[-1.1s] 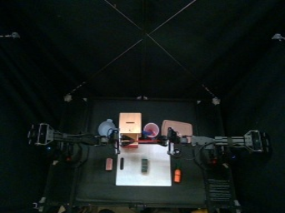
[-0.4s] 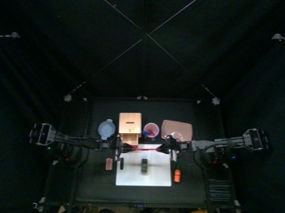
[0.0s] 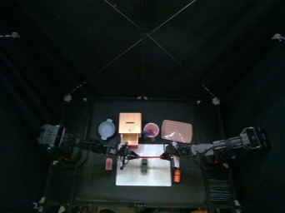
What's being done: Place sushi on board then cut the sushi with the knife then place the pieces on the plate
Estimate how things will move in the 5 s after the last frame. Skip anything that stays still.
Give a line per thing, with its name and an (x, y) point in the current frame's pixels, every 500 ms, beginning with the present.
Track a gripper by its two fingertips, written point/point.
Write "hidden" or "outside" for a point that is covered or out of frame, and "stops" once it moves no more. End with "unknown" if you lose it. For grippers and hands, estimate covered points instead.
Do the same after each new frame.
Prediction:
red plastic knife: (151, 157) (152, 161) (151, 161) (150, 161) (149, 161) (147, 160) (148, 159) (148, 158) (149, 162) (149, 164) (148, 164)
left gripper: (140, 157)/(140, 158) (140, 159)/(140, 161) (139, 160)/(139, 161) (138, 160)/(138, 161) (138, 160)/(138, 161) (138, 160)/(138, 161) (138, 158)/(138, 159) (138, 158)/(138, 159) (138, 161)/(138, 162) stops
right gripper: (159, 156)/(159, 157) (160, 160)/(160, 161) (159, 160)/(159, 161) (158, 160)/(158, 161) (157, 160)/(157, 161) (156, 159)/(156, 161) (156, 158)/(156, 159) (157, 157)/(157, 159) (158, 161)/(158, 162) stops

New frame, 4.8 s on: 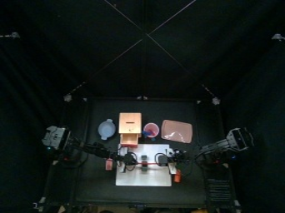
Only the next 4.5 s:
right gripper: (158, 163)/(158, 164) (156, 163)/(156, 165) (156, 163)/(156, 165) (157, 166)/(157, 167) (157, 167)/(157, 169) (156, 167)/(156, 169) (156, 167)/(156, 169) (156, 168)/(156, 169) (155, 168)/(155, 169) (162, 166)/(162, 167)

